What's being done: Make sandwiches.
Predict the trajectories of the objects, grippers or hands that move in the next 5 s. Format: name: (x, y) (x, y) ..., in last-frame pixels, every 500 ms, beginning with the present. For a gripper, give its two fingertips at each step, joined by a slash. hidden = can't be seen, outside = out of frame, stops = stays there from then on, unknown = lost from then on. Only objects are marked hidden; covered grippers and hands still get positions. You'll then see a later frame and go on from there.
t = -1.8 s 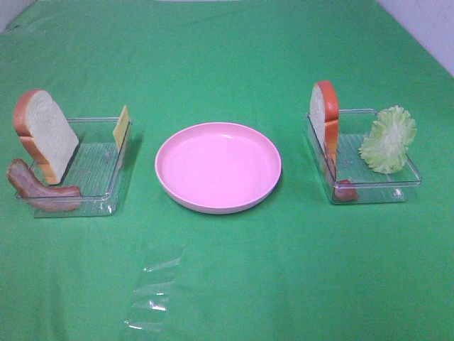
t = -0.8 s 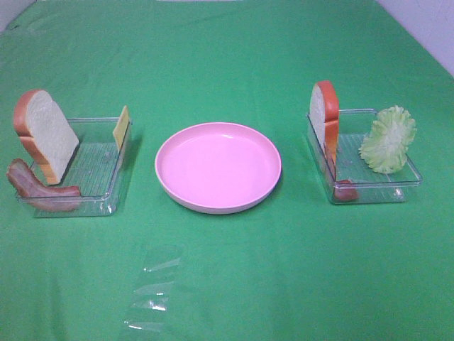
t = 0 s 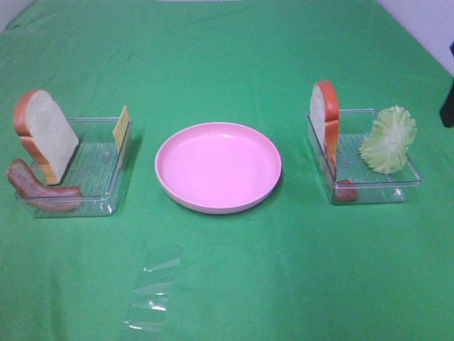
white bread slice: (324, 122) (324, 122) (324, 122) (324, 122) (324, 122) (324, 122) (325, 122) (328, 122) (329, 104) (329, 76) (294, 68)
right gripper: (446, 126)/(453, 135) (378, 58)/(435, 70) (334, 60)/(388, 71) (309, 88)/(359, 95) (302, 104)/(352, 109) (307, 112)/(344, 116) (313, 118)/(338, 119) (318, 119)/(339, 116) (322, 98)/(343, 94) (324, 67)/(346, 63) (293, 56)/(316, 56)

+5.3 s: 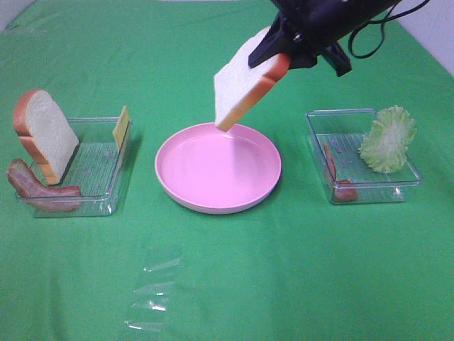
white bread slice: (249, 80) (212, 142) (204, 148) (215, 152) (219, 157) (223, 166) stops
right gripper: (250, 67)/(273, 71) (211, 130)/(231, 133) (204, 136)/(224, 139) (204, 138)/(242, 151) (228, 132)/(269, 145) (280, 117)/(333, 121) (345, 98)/(399, 103) (380, 100)/(434, 106) (377, 127)/(428, 130) (376, 135)/(415, 138) (382, 130)/(409, 131)

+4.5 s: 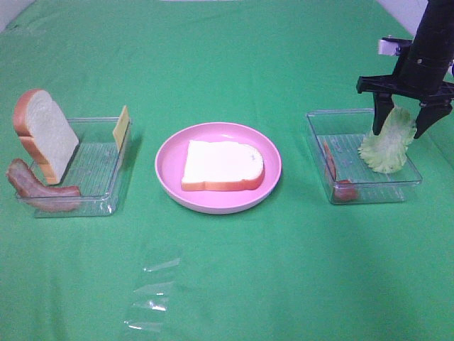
green lettuce leaf: (388, 140) (388, 135) (387, 130) (383, 124) (327, 109) (272, 95) (217, 87) (185, 122) (203, 144) (216, 157) (221, 163)
right gripper: (376, 135)/(416, 139) (381, 130)/(410, 131) (387, 125)/(404, 124) (388, 120)/(395, 116) (330, 106)/(338, 102) (273, 92)/(281, 88) (218, 85)/(225, 81) (185, 120)/(193, 117) (202, 141)/(213, 138) (205, 143)/(243, 146) (224, 128)/(280, 129)

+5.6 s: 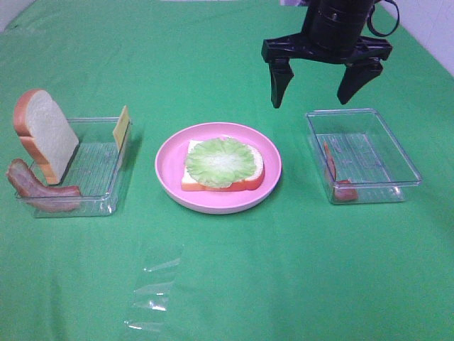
bacon strip: (337, 176) (337, 176) (337, 176) (337, 176) (337, 164) (337, 150) (329, 138) (266, 137) (203, 136) (174, 136) (191, 143)
right gripper: (276, 108)/(342, 104) (299, 151)/(367, 145) (300, 165)/(363, 161) (314, 165)/(351, 162) (323, 151)/(348, 149) (332, 136)/(346, 134) (331, 124)/(336, 121) (269, 123)/(274, 121) (206, 122)/(212, 121) (181, 125)/(187, 124) (205, 135)/(210, 133)

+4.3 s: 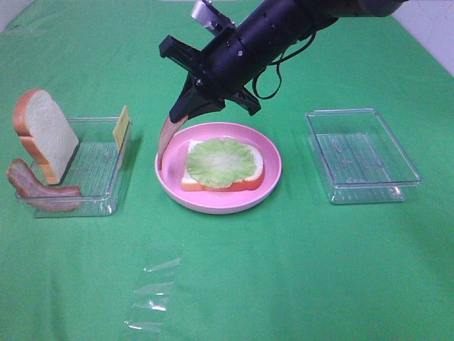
bacon strip: (168, 134) (185, 141) (202, 147) (210, 153) (208, 159) stops
right gripper: (173, 122)/(179, 121) (197, 131)/(202, 130) (221, 141)/(226, 139) (232, 146)/(241, 144) (230, 146)/(246, 146) (237, 140)/(270, 139) (263, 125)/(324, 119) (348, 102)/(413, 100) (408, 159)/(453, 158) outside outside

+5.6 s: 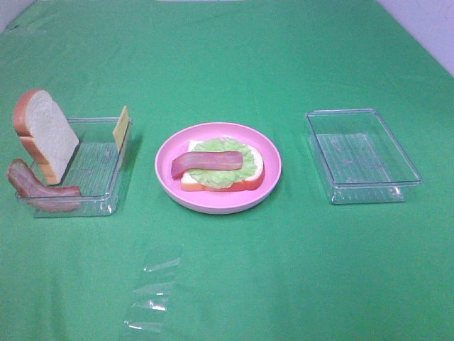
left gripper: outside outside outside outside outside (0, 176)/(39, 176) (0, 179)/(46, 179) (1, 181)/(47, 181) (2, 182)/(44, 183) (3, 183)/(41, 184) (6, 183)/(38, 184)

